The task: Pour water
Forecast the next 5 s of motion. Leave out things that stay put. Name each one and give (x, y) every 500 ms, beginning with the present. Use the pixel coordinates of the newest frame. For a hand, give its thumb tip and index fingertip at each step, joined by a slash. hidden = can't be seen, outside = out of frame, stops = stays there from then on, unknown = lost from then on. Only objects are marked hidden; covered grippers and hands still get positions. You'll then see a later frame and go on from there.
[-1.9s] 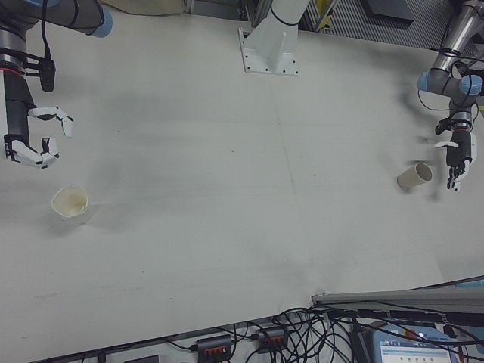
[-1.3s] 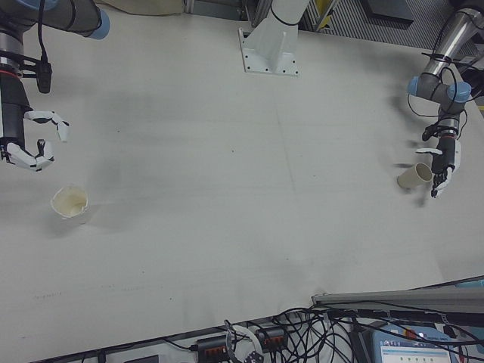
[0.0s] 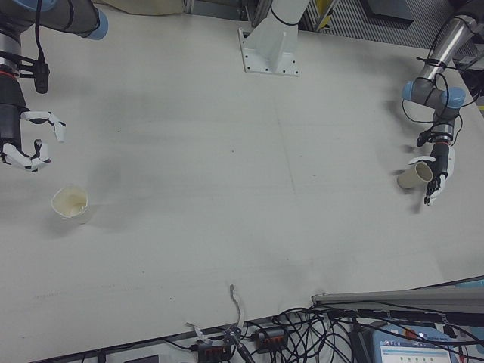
smooth beige paper cup: (414, 175) (414, 175) (414, 175) (416, 173) (420, 167) (425, 160) stops
left robot hand: (61, 142)/(45, 142) (60, 142)/(43, 142) (60, 141)/(42, 142) (56, 146)/(40, 148) (46, 159)/(38, 165) (37, 173)/(35, 182) (39, 178)/(36, 196) (55, 172)/(39, 207) (65, 174)/(45, 215) (70, 182)/(53, 222) (77, 189)/(63, 227)
right robot hand: (409, 163)/(429, 198) (408, 165)/(426, 193) (406, 167)/(423, 187) (408, 165)/(423, 182) (414, 158)/(429, 176) (420, 151)/(435, 170) stops

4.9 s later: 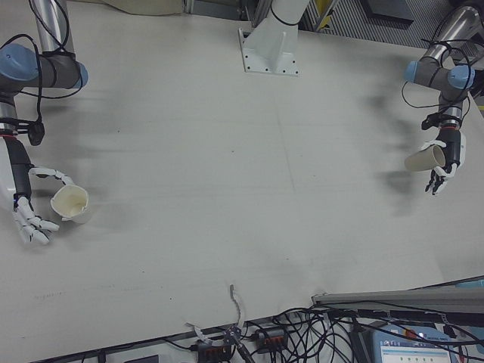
crumpled white paper cup: (72, 204) (90, 208) (108, 210) (121, 191) (145, 172) (228, 151) (312, 131) (340, 126) (325, 131) (256, 147) (169, 168)
smooth beige paper cup: (425, 159) (426, 160) (426, 161) (421, 161) (413, 161) (387, 155) (360, 149) (358, 146) (374, 148) (408, 157) (426, 160)
left robot hand: (75, 188)/(59, 228) (90, 194)/(85, 223) (106, 197)/(110, 218) (121, 175)/(121, 198) (149, 154)/(145, 178) (236, 136)/(238, 156) (323, 117)/(331, 134) (351, 112)/(360, 127) (335, 116)/(343, 130) (262, 129)/(267, 145) (177, 154)/(170, 166)
right robot hand: (420, 150)/(435, 168) (420, 151)/(436, 169) (420, 152)/(436, 170) (415, 152)/(431, 171) (407, 151)/(422, 171) (383, 141)/(391, 164) (358, 130)/(360, 157) (357, 126)/(357, 154) (371, 130)/(375, 156) (397, 144)/(414, 165) (415, 149)/(432, 168)

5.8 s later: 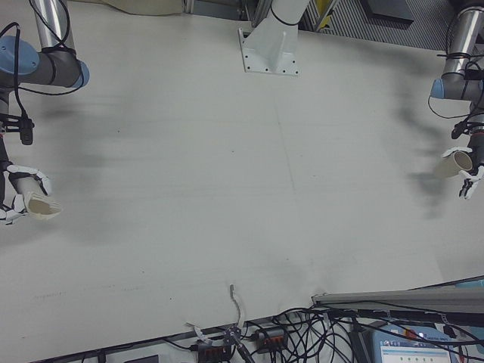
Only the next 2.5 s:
crumpled white paper cup: (38, 199) (39, 225) (40, 251) hidden hidden hidden
smooth beige paper cup: (453, 164) (450, 167) (447, 169) (445, 169) stops
left robot hand: (48, 194)/(22, 198) (39, 182)/(12, 206) (30, 170)/(2, 214) stops
right robot hand: (442, 157)/(461, 172) (440, 159)/(457, 173) (437, 161)/(453, 175) (438, 156)/(456, 183) (438, 150)/(460, 192) (439, 146)/(463, 197)

